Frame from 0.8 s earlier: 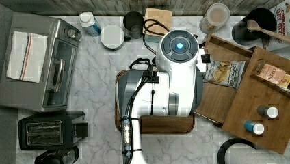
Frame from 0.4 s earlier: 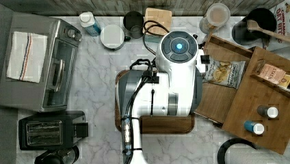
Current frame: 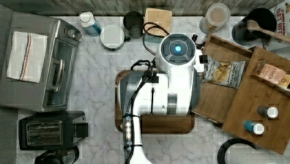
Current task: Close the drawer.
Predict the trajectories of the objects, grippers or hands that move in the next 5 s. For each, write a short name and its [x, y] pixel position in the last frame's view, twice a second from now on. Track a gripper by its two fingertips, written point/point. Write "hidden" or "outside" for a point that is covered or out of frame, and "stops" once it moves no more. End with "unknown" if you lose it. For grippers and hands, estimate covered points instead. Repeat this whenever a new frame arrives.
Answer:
wooden drawer with black handle: [217, 81] [217, 81] [217, 81] [217, 81] [217, 81] [217, 81] [217, 81] [219, 81] [229, 85] [241, 90] [254, 96]
bag of potato chips: [223, 72] [223, 72] [223, 72] [223, 72] [223, 72] [223, 72] [223, 72] [225, 73] [234, 77] hidden hidden
gripper: [169, 75]/[165, 72] [171, 68]/[167, 66] [170, 70]/[167, 68] [169, 69]/[166, 67] [169, 54]/[166, 52] [170, 56]/[167, 54] [174, 58]/[171, 57] [182, 66]/[178, 65] [192, 68]/[188, 67] [206, 74]/[202, 74] [224, 80]/[221, 80]

